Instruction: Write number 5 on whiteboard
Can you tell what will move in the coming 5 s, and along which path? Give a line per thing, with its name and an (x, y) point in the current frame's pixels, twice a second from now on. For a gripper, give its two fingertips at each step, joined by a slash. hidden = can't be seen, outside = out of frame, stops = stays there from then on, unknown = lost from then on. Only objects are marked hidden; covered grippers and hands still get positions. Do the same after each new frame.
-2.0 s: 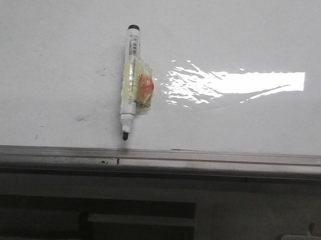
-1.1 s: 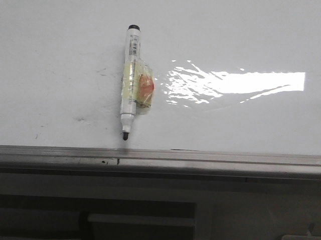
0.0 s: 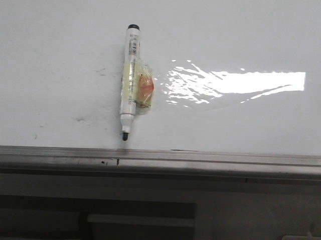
white marker with taped magnet: (133, 81) (133, 81) (133, 81) (147, 87) (165, 80) (182, 69) (190, 62) (232, 47) (295, 27) (281, 11) (290, 10)
left gripper: outside outside (139, 103)/(104, 111) (150, 115)/(123, 113) (156, 112)/(138, 97) (160, 104)/(150, 75) (161, 98)/(156, 59) (168, 106)/(158, 49) outside outside outside
right gripper: outside outside outside outside outside outside (163, 75)/(181, 62) (213, 63)/(227, 48) (282, 42)/(293, 26) (267, 24)/(279, 11) (276, 24)/(287, 10)

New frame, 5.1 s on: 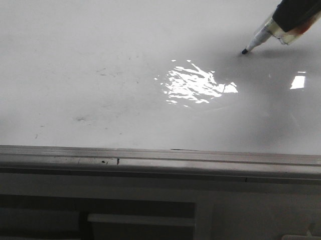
white marker with taped magnet: (293, 11) (291, 54) (316, 65) (309, 43) (294, 12) (294, 2) (295, 11) (291, 16) hidden hidden (163, 7)
right gripper: (279, 25)/(290, 10) (275, 69)/(288, 53) outside outside outside (283, 14)/(294, 2) (282, 28)/(293, 12) (276, 34)/(288, 18) outside outside (153, 23)/(166, 2)

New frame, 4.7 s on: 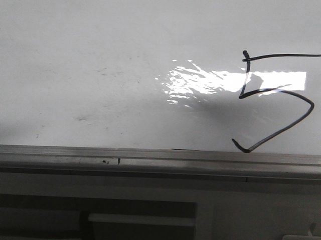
white marker with taped magnet: hidden (163, 7) (163, 12) (158, 13) (138, 12) (141, 58) (144, 64) (147, 76) stops
left gripper: outside (119, 39)/(123, 2) (141, 56)/(135, 18) (157, 63)/(143, 33) (154, 49)/(135, 54) (153, 94)/(135, 98) (159, 96)/(139, 101) (167, 76)/(129, 86) (167, 17)/(96, 37) outside outside

